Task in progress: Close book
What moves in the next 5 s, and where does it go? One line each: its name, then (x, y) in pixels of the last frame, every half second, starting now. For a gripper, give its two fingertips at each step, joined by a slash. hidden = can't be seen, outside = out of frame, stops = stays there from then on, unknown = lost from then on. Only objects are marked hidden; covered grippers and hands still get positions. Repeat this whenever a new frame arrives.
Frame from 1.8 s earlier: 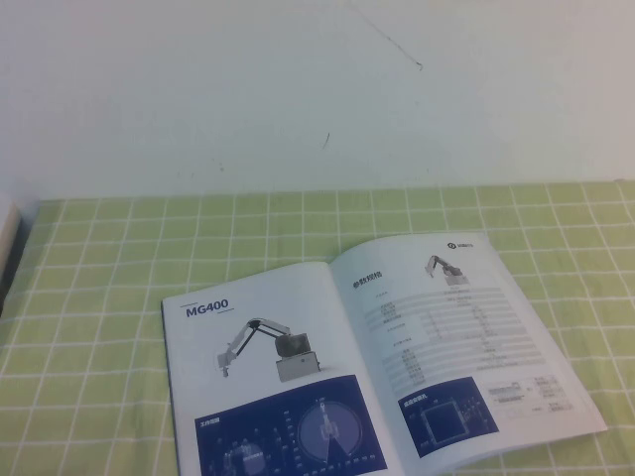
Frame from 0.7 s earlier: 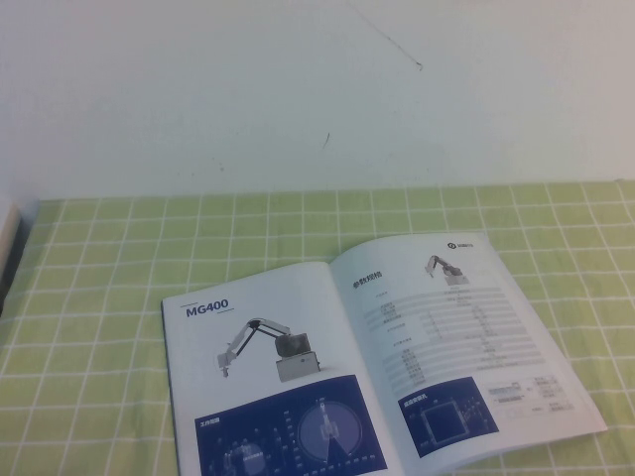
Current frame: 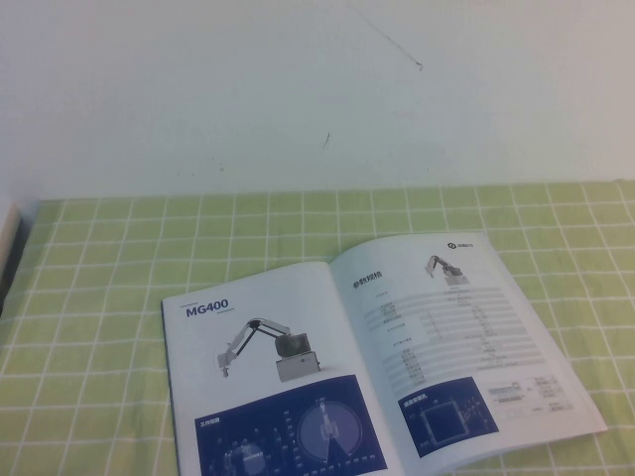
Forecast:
left gripper: outside outside outside outside (48, 377)/(48, 395) (108, 398)/(105, 415) (156, 414)/(148, 428) (164, 411)/(153, 422) (170, 406)/(159, 416) (162, 413)/(152, 420) (157, 421)/(146, 425)
right gripper: outside outside outside outside (628, 256)/(629, 275) (504, 295)/(508, 312) (415, 356)/(428, 375) (409, 378)/(427, 399) stops

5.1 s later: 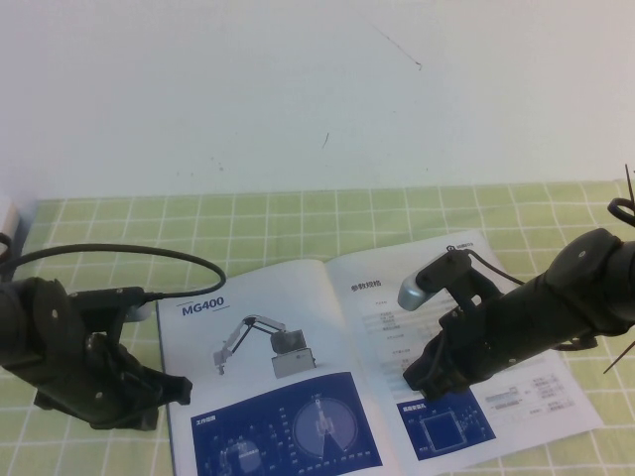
book with dark blue cover: (365, 364) (365, 364) (365, 364) (365, 364) (397, 364) (399, 364) (399, 364) (399, 364) (399, 364) (402, 360) (402, 349)
left gripper: (156, 422)/(145, 426) (157, 414)/(146, 417) (170, 411)/(160, 415) (172, 405)/(162, 409) (192, 407)/(182, 411) (203, 421)/(193, 424) (204, 421)/(195, 425) (203, 423)/(193, 426) (201, 424)/(192, 427) (266, 389)/(256, 394) (353, 302)/(349, 312)
right gripper: (406, 377)/(425, 398) (406, 377)/(425, 398) (406, 377)/(425, 398) (406, 377)/(425, 396) (440, 370)/(447, 383) (442, 370)/(449, 383) (442, 370)/(449, 383) (442, 370)/(449, 383) (442, 370)/(449, 383) (443, 371)/(450, 384) (470, 375)/(479, 388)

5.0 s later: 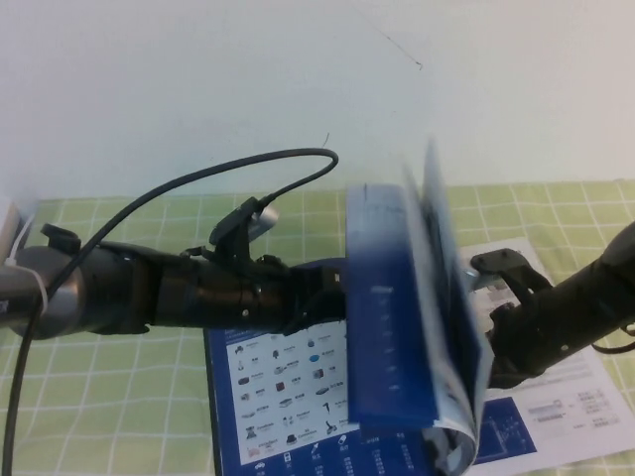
book with dark blue cover: (402, 349) (407, 359) (406, 364) (405, 367) (405, 367) (405, 367) (396, 367) (385, 367) (376, 367) (376, 365) (375, 361)
left gripper: (353, 302)/(349, 312) (327, 331)/(321, 341) (242, 363)/(234, 370) (199, 391)/(190, 395) (210, 398)/(200, 402) (212, 399)/(202, 403) (203, 393)/(193, 396) (192, 385)/(182, 387) (186, 379)/(175, 382) (222, 383)/(211, 387) (343, 364)/(335, 371)
right gripper: (470, 375)/(479, 388) (513, 228)/(522, 243) (488, 327)/(498, 339) (473, 387)/(483, 397) (473, 387)/(483, 397) (473, 387)/(483, 397) (477, 386)/(487, 396) (482, 386)/(492, 396) (485, 386)/(496, 396) (482, 387)/(492, 396) (473, 354)/(484, 364)

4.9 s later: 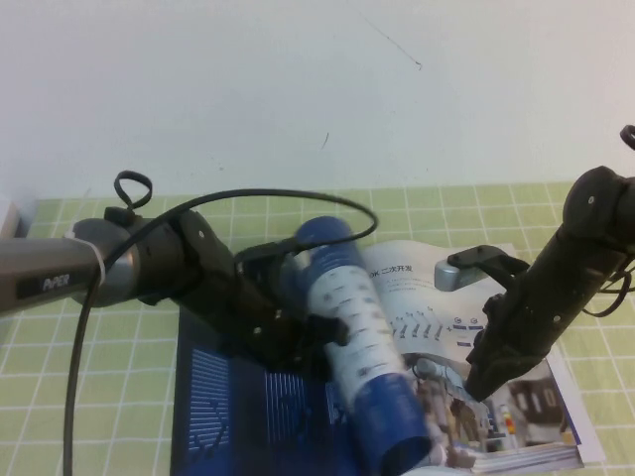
book with dark blue cover: (375, 363) (375, 353) (374, 361) (374, 366) (374, 366) (372, 366) (370, 365) (370, 365) (370, 365) (397, 358) (432, 349)
left gripper: (330, 372)/(320, 379) (396, 332)/(391, 342) (257, 348)/(248, 353) (145, 355)/(134, 357) (156, 369)/(146, 372) (203, 386)/(192, 389) (190, 368)/(179, 370) (137, 363)/(125, 363) (156, 365)/(145, 367) (225, 359)/(215, 364) (305, 342)/(296, 349)
right gripper: (467, 390)/(478, 400) (498, 209)/(507, 223) (486, 323)/(496, 335) (478, 392)/(489, 402) (477, 392)/(488, 402) (473, 390)/(484, 400) (475, 356)/(486, 366) (512, 384)/(524, 393) (521, 393)/(534, 402) (507, 391)/(519, 400) (509, 361)/(520, 370)

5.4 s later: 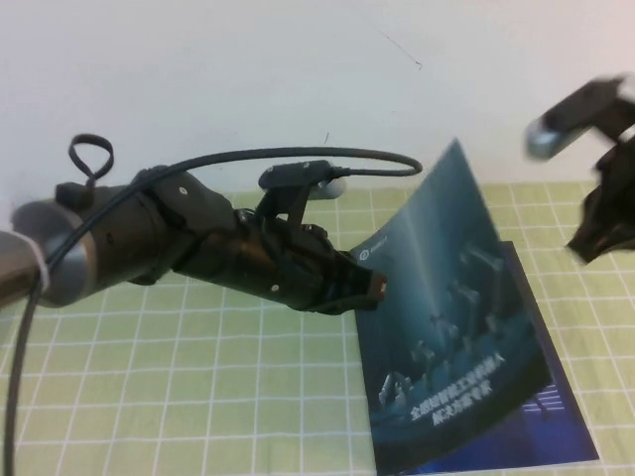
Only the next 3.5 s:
book with dark blue cover: (466, 339) (470, 357) stops
left gripper: (378, 298)/(373, 307) (234, 278)/(229, 297) (85, 387)/(81, 409) (86, 393)/(82, 415) outside outside outside outside

